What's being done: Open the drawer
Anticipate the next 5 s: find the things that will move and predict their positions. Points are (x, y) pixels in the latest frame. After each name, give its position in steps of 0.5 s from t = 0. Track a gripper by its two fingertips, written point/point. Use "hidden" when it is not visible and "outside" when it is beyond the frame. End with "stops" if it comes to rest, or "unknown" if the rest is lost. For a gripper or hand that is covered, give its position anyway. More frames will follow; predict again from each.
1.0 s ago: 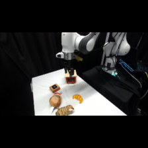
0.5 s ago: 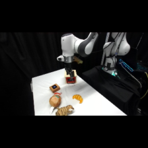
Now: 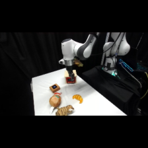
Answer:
red-fronted wooden drawer: (71, 78) (71, 78) (71, 78) (71, 78) (71, 78) (71, 80) (71, 83) (71, 85) (71, 88) (71, 89) (71, 89)
toy croissant: (78, 98) (78, 98) (78, 98) (78, 98) (78, 98) (78, 98) (79, 100) (82, 103) (85, 106) (87, 108) (87, 108)
black robot gripper: (70, 77)/(73, 81) (70, 81)/(72, 85) (71, 83)/(71, 88) (71, 84)/(72, 89) (71, 85)/(72, 90) (72, 88)/(73, 93) (73, 91)/(75, 97) (75, 94)/(78, 102) (77, 98)/(81, 106) (78, 98)/(82, 105) (77, 93)/(81, 100)

